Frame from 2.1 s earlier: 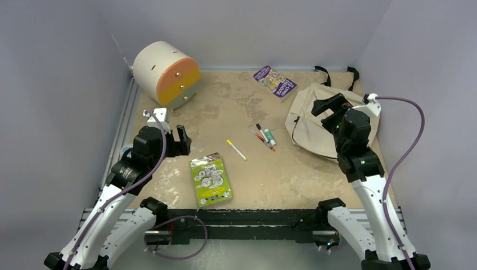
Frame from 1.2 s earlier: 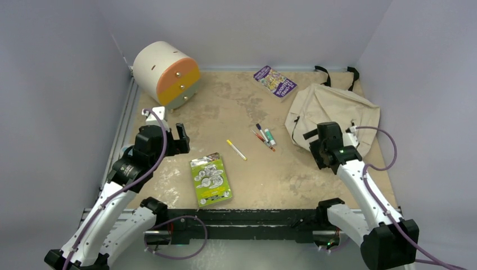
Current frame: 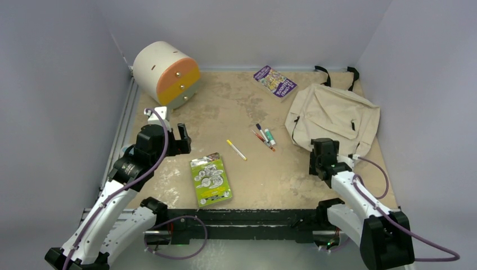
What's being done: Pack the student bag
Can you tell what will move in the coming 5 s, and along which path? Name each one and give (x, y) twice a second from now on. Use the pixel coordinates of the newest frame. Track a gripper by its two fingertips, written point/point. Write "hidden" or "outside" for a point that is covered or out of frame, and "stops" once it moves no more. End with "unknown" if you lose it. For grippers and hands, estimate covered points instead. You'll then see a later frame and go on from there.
beige backpack: (332, 121) (332, 121) (332, 119) (325, 115) (316, 112) (301, 116) (299, 118) (297, 120) (298, 121) (300, 121) (304, 115)
robot's left gripper: (167, 140)/(190, 139) (167, 140)/(190, 139) (169, 140)/(191, 139) (178, 138)/(199, 138) (214, 127)/(229, 126) (264, 131)/(280, 132) (267, 135)/(283, 133) (265, 139)/(281, 135) (264, 140)/(280, 133) (276, 133)/(286, 130) (288, 112)/(289, 112)
robot's right gripper: (313, 142)/(312, 162) (316, 138)/(315, 157) (317, 138)/(317, 150) (317, 135)/(317, 135) (311, 130)/(311, 130) (304, 137)/(304, 137) (302, 138)/(302, 138) (302, 140)/(302, 140) (301, 140)/(301, 140) (301, 141)/(301, 142) (304, 129)/(304, 142)

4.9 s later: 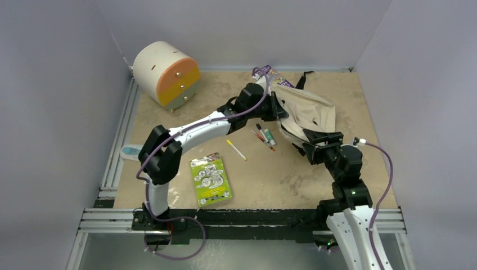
beige backpack: (303, 116) (306, 113) (300, 116) (298, 119) (298, 119) (298, 120) (299, 121) (301, 127) stops
robot's left gripper: (287, 115)/(288, 115) (290, 104)/(291, 104) (284, 110)/(285, 111) (282, 115)/(282, 116) (281, 117)/(282, 118) (281, 117)/(282, 118) (281, 117)/(282, 118) (270, 120)/(279, 129) (250, 113)/(262, 112) (257, 122)/(269, 114) (268, 124)/(277, 115)
robot's right gripper: (304, 130)/(304, 142) (305, 122)/(314, 129) (302, 111)/(314, 119) (288, 105)/(295, 111) (285, 104)/(290, 108) (283, 106)/(286, 108) (284, 107)/(284, 107) (285, 107)/(285, 107) (285, 111)/(285, 111) (285, 113)/(285, 113) (285, 115)/(285, 115)

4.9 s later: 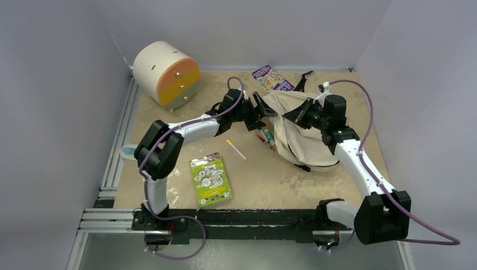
beige backpack: (303, 130) (304, 129) (307, 125) (307, 119) (305, 121) (305, 122) (305, 122) (305, 122) (305, 122) (302, 121) (289, 118)
robot's left gripper: (266, 123)/(276, 113) (278, 113)/(279, 112) (277, 105)/(278, 105) (276, 98)/(276, 97) (255, 104)/(263, 97) (255, 124)/(265, 114) (266, 136)/(277, 125) (273, 129)/(282, 119) (277, 129)/(281, 124) (271, 118)/(272, 117) (255, 99)/(255, 99)
robot's right gripper: (285, 115)/(285, 115) (286, 119)/(286, 119) (288, 133)/(288, 133) (288, 141)/(288, 141) (287, 140)/(287, 140) (285, 132)/(285, 132) (286, 131)/(286, 131) (285, 133)/(285, 133) (285, 134)/(285, 134) (285, 139)/(285, 139) (288, 142)/(288, 142)

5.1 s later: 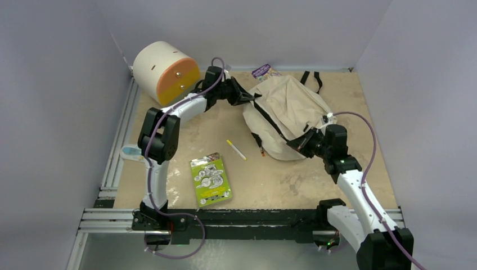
beige backpack: (287, 117) (280, 118) (277, 119) (277, 119) (277, 119) (277, 119) (278, 118) (277, 117) (275, 115) (273, 114) (270, 115)
robot's left gripper: (253, 98)/(253, 98) (238, 97)/(239, 96) (230, 109)/(237, 105) (254, 141)/(263, 137) (258, 140)/(267, 135) (261, 142)/(268, 138) (262, 137)/(263, 137) (254, 128)/(255, 127) (251, 116)/(252, 116) (246, 110)/(247, 109) (239, 113)/(240, 113)

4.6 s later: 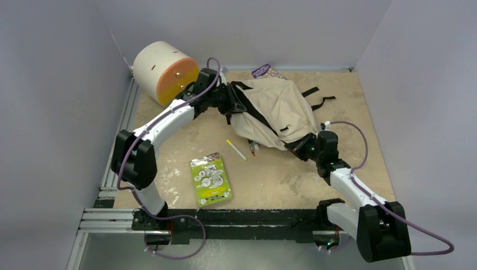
beige backpack: (273, 113) (269, 116) (266, 119) (264, 121) (264, 122) (265, 122) (267, 122) (272, 116) (289, 112) (313, 123) (314, 130)
robot's left gripper: (244, 109)/(245, 108) (236, 117)/(237, 117) (230, 125)/(231, 125) (229, 128)/(230, 127) (228, 130)/(228, 129) (228, 130)/(229, 129) (228, 130)/(229, 130) (231, 125)/(232, 125) (269, 96)/(270, 96) (283, 129)/(283, 129) (278, 138)/(279, 138)
robot's right gripper: (287, 145)/(287, 145) (288, 146)/(288, 146) (287, 132)/(296, 137) (248, 119)/(261, 120) (229, 125)/(243, 125) (240, 122)/(240, 122) (277, 112)/(277, 112) (292, 117)/(292, 117) (326, 107)/(326, 107) (340, 127)/(341, 129) (347, 120)/(356, 134)

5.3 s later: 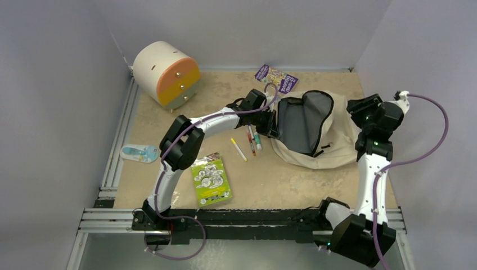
robot's left gripper: (279, 138)/(280, 138) (279, 139)/(280, 139) (278, 140)/(279, 140) (276, 139)/(279, 139) (277, 126)/(282, 127) (266, 122)/(272, 123) (232, 110)/(237, 110) (218, 106)/(227, 105) (186, 135)/(204, 128) (181, 155)/(199, 147) (182, 163)/(199, 153)
robot's right gripper: (350, 101)/(356, 108) (303, 110)/(306, 113) (327, 123)/(334, 130) (327, 135)/(333, 143) (331, 110)/(338, 117) (317, 105)/(321, 109) (319, 105)/(325, 111) (310, 83)/(318, 88) (275, 117)/(286, 120) (283, 116)/(299, 121) (266, 122)/(281, 124)

